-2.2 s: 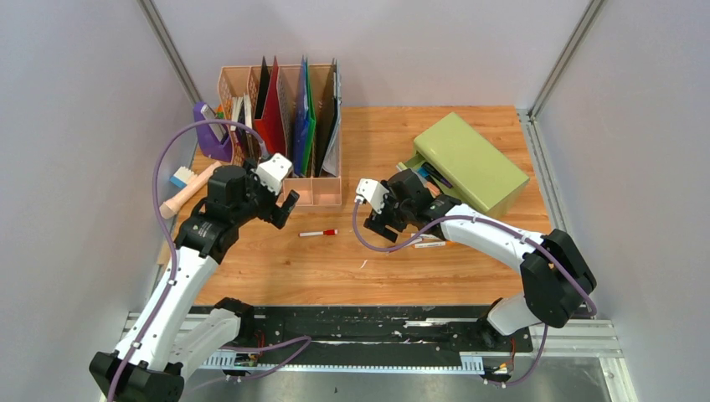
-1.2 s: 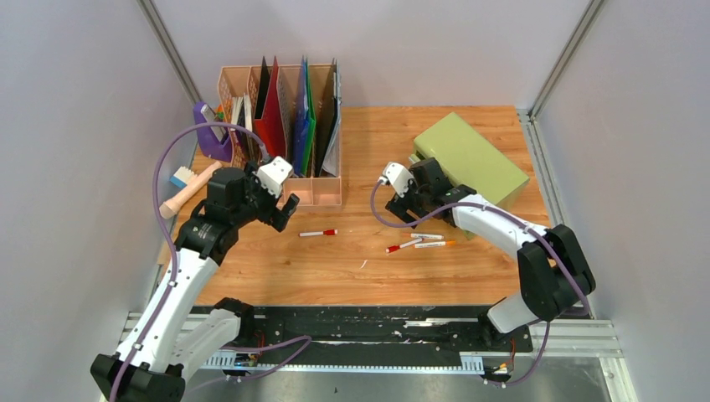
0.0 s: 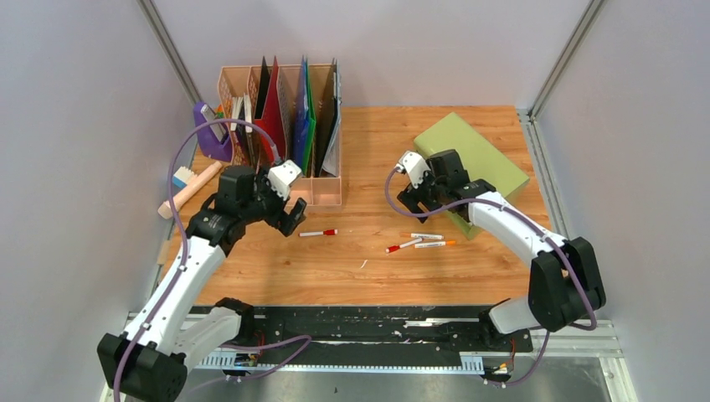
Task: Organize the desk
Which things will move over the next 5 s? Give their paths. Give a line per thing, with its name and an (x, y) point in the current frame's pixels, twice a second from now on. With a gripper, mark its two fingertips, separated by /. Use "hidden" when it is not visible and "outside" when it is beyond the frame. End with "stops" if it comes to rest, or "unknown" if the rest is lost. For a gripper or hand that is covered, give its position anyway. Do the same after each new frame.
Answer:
robot's left gripper: (281, 195)/(304, 216) (329, 187)/(347, 208) (383, 192)/(401, 204) (410, 196)/(428, 196) (424, 195)/(437, 191) (431, 190)/(441, 185) (437, 191)/(446, 187) (438, 191)/(444, 188) (439, 192)/(443, 189) (433, 203)/(435, 202) (435, 200)/(445, 193)
robot's right gripper: (412, 211)/(429, 189) (423, 171)/(446, 146) (462, 150)/(492, 139) (479, 140)/(508, 133) (472, 154)/(498, 147) (471, 154)/(497, 147) (470, 154)/(495, 146) stops

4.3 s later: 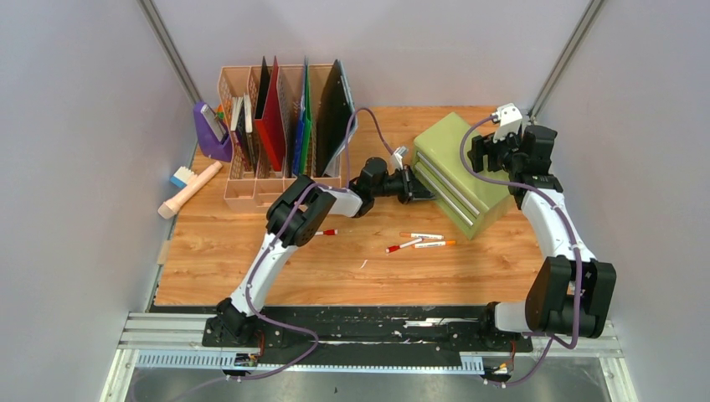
robot's left gripper: (436, 198)/(436, 198) (433, 202)/(441, 197) (434, 199)/(445, 192) (438, 192)/(445, 186) (439, 186)/(444, 181) (440, 186)/(442, 183) (437, 189)/(438, 186) (425, 197)/(427, 194) (418, 202)/(420, 199) (406, 220)/(418, 214) (389, 225)/(406, 227)

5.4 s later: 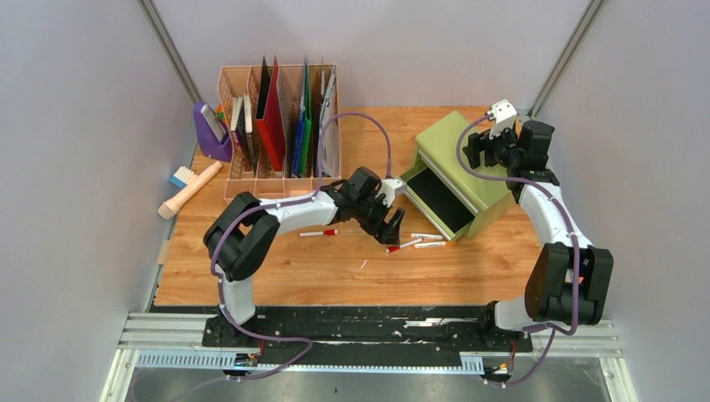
white marker with red cap: (404, 244) (404, 244) (404, 244) hidden hidden hidden hidden hidden (418, 195) stops
robot's left gripper: (383, 230)/(399, 243) (389, 236)/(399, 257) (389, 243)/(395, 257) (381, 250)/(381, 250) (348, 237)/(348, 237) (379, 179)/(379, 179) (407, 177)/(407, 177) (424, 159)/(412, 186) (389, 161)/(384, 192) (318, 213)/(317, 243) (321, 227)/(320, 252)

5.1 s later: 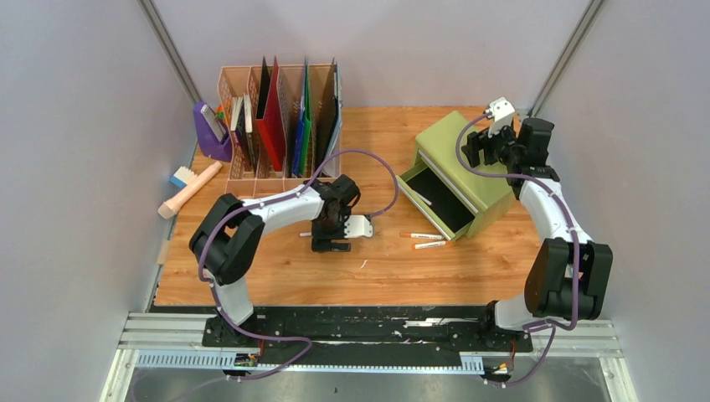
white marker with red cap: (318, 233) (318, 233) (323, 238) hidden hidden (416, 188) hidden hidden hidden hidden hidden
robot's left gripper: (322, 228)/(321, 252) (327, 224)/(327, 245) (333, 238)/(332, 241) (366, 238)/(366, 238) (405, 207)/(405, 207) (430, 198)/(430, 198) (440, 196)/(429, 210) (430, 185)/(416, 212) (401, 205)/(398, 234) (403, 221)/(404, 244) (402, 226)/(403, 246)

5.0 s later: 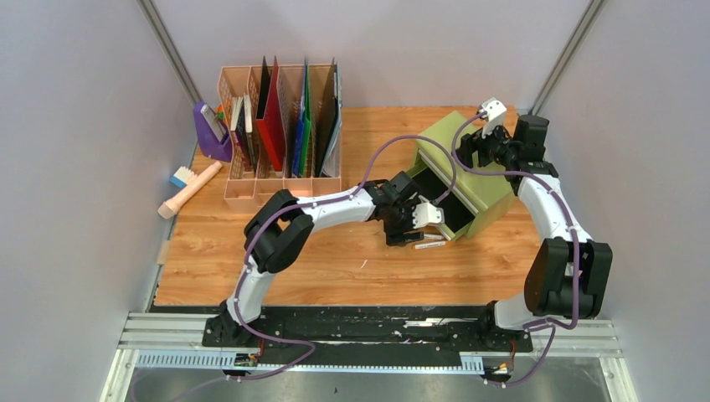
robot's left gripper: (402, 225)/(404, 246) (402, 226)/(403, 244) (407, 234)/(407, 239) (396, 231)/(396, 232) (359, 230)/(359, 231) (375, 201)/(375, 202) (407, 177)/(407, 178) (430, 175)/(419, 189) (420, 170)/(409, 196) (397, 189)/(397, 220) (401, 208)/(406, 239)

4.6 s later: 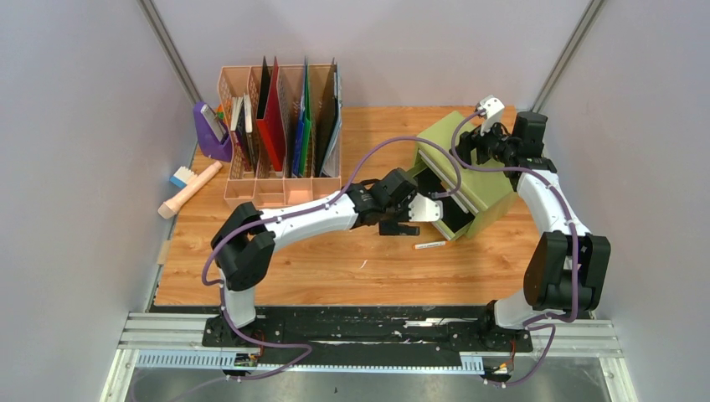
white marker with orange cap: (435, 244) (435, 244) (435, 244) (435, 244) (435, 244) hidden hidden hidden hidden hidden (443, 201)
robot's left gripper: (395, 192)/(397, 224) (406, 211)/(412, 241) (417, 228)/(424, 255) (417, 236)/(422, 254) (419, 245)/(419, 249) (389, 243)/(388, 246) (389, 213)/(388, 215) (418, 190)/(417, 192) (432, 182)/(425, 190) (425, 165)/(415, 185) (403, 179)/(403, 208)
robot's right gripper: (452, 151)/(471, 138) (456, 158)/(476, 148) (465, 158)/(487, 149) (464, 159)/(485, 150) stops

